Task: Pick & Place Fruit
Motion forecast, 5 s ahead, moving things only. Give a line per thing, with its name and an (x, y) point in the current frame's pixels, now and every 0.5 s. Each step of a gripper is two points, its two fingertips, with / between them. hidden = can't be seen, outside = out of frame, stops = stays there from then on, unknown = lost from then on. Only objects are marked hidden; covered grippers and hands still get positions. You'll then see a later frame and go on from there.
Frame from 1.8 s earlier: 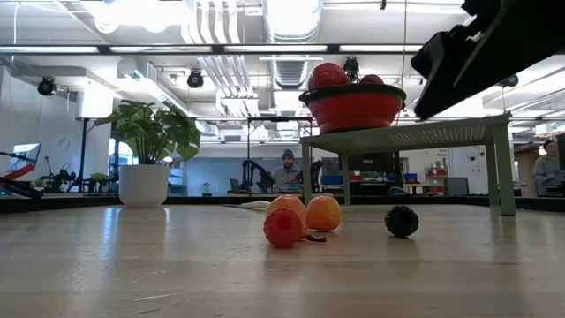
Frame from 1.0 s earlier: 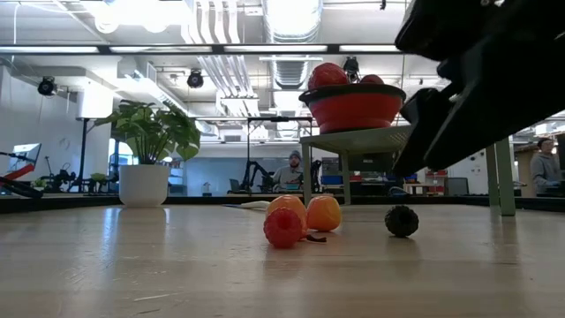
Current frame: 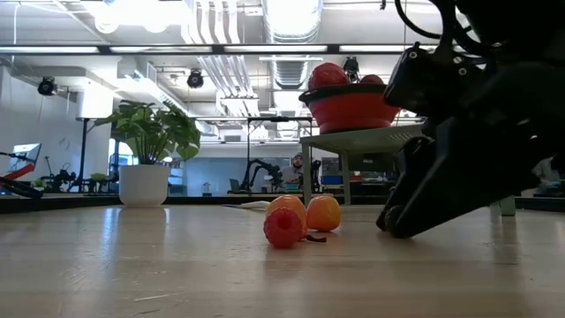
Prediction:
blackberry: (402, 221) (383, 221) (378, 222) (388, 223) (388, 223) (395, 225) (416, 184) (424, 109) (408, 81) (394, 68) (389, 75)
robot's right gripper: (397, 238)/(380, 232) (406, 231)/(394, 228) (411, 224)/(404, 224) (409, 212)/(389, 214) (398, 217)/(375, 218) (382, 243)/(366, 239) (409, 226)/(397, 224) (409, 70)/(402, 75) (391, 46)/(391, 48) (385, 70)/(387, 71) (378, 84)/(381, 85)

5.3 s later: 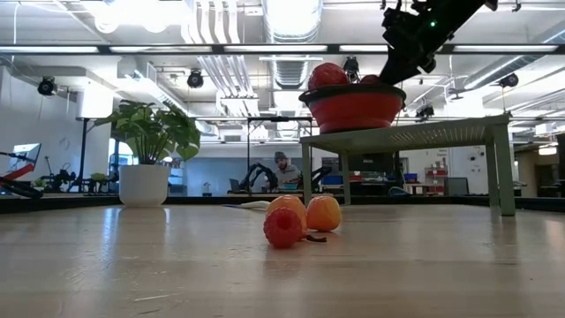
orange fruit: (323, 214) (323, 214) (323, 214) (323, 214) (323, 214) (323, 214) (323, 214) (322, 214) (326, 175) (330, 136) (351, 112)
robot's right gripper: (375, 87)/(379, 88) (375, 80)/(381, 82) (379, 45)/(378, 54) (395, 44)/(377, 57) (374, 128)/(356, 132) (344, 169)/(325, 171) (338, 199)/(323, 199) (327, 218)/(309, 214) (317, 222)/(308, 218) (321, 170)/(312, 170) (352, 46)/(348, 49)

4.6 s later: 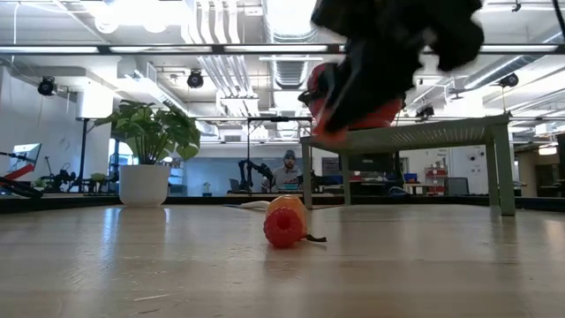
orange fruit: (331, 128) (356, 108) (382, 88) hidden hidden hidden hidden hidden hidden hidden hidden
robot's right gripper: (325, 135)/(316, 138) (362, 44)/(360, 46) (389, 65)/(391, 65) (385, 88)/(387, 88) (383, 88)/(387, 88) (378, 68)/(380, 70) (383, 40)/(379, 46) (397, 11)/(386, 25) (363, 71)/(346, 86) (327, 128)/(305, 138) (285, 161)/(274, 162)

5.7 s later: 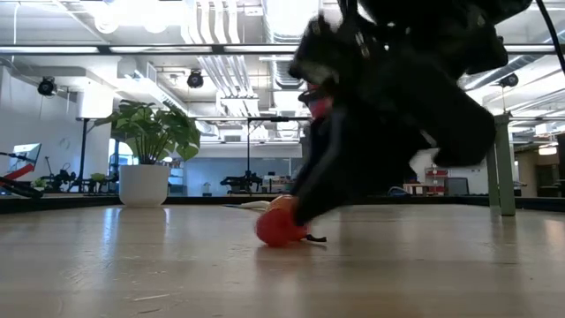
orange fruit with stem: (288, 217) (289, 217) (290, 217) (297, 203) (329, 120) (359, 12) (380, 10) (373, 49) (361, 72) (357, 81) hidden
red raspberry: (276, 227) (266, 227) (255, 227) stops
robot's right gripper: (290, 221)/(282, 211) (298, 229)/(288, 219) (280, 223)/(276, 215) (285, 231)/(282, 226) (325, 125)/(319, 127) (361, 6)/(356, 14) (379, 0)/(378, 6) (364, 55)/(367, 58) (353, 75)/(356, 78) (349, 74)/(354, 77) (349, 57)/(354, 62)

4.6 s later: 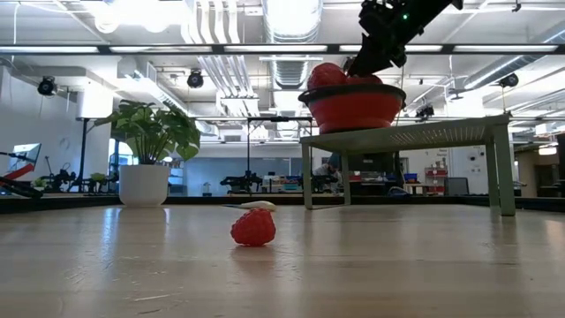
red raspberry: (253, 227) (253, 227) (253, 227) (253, 227) (253, 227) (253, 227) (253, 227) (252, 227) (299, 141) (351, 30) (377, 46)
robot's right gripper: (349, 74)/(354, 77) (350, 50)/(354, 55) outside/(357, 4) (358, 14)/(341, 33) (297, 113)/(283, 122) (258, 222)/(250, 206) (256, 238)/(252, 224) (255, 235)/(253, 228) (300, 154)/(294, 153) (350, 35)/(349, 37) (377, 48)/(380, 48)

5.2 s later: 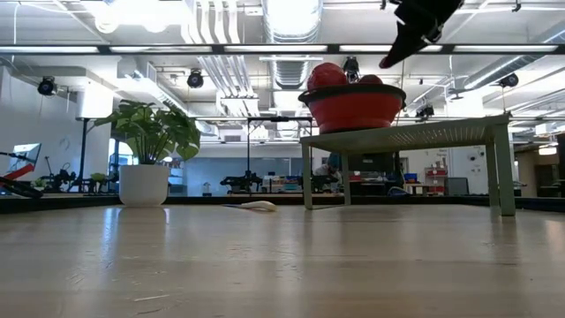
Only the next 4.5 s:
robot's left gripper: outside outside outside outside outside outside outside outside (241, 95)/(235, 95) (252, 150)/(242, 155)
robot's right gripper: (385, 64)/(387, 64) (386, 76)/(388, 76) (376, 88)/(379, 88) (376, 88)/(380, 87) (376, 66)/(379, 67) (398, 49)/(397, 51) (429, 54)/(428, 55) (449, 44)/(449, 44) (453, 44)/(453, 44) (453, 41)/(453, 41)

